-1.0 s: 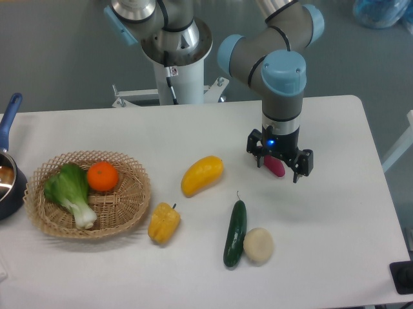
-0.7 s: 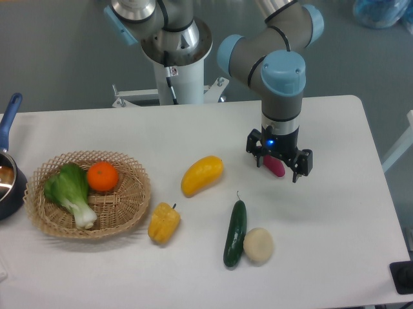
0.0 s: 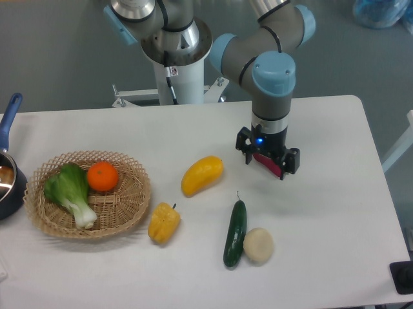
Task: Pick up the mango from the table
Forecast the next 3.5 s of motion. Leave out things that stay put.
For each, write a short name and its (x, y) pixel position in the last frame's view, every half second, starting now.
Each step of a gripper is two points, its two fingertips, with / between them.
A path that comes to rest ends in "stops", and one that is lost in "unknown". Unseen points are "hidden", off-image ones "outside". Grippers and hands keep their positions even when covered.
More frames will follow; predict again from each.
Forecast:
yellow mango: (202, 175) (202, 175) (202, 175) (202, 175) (203, 176) (208, 182) (236, 176) (267, 172)
gripper: (283, 177)/(251, 162) (254, 174)/(225, 158) (226, 176)/(201, 158) (219, 179)/(194, 160) (215, 187)/(191, 168) (212, 186)/(202, 178) (241, 179)/(229, 173) (276, 174)/(263, 168)

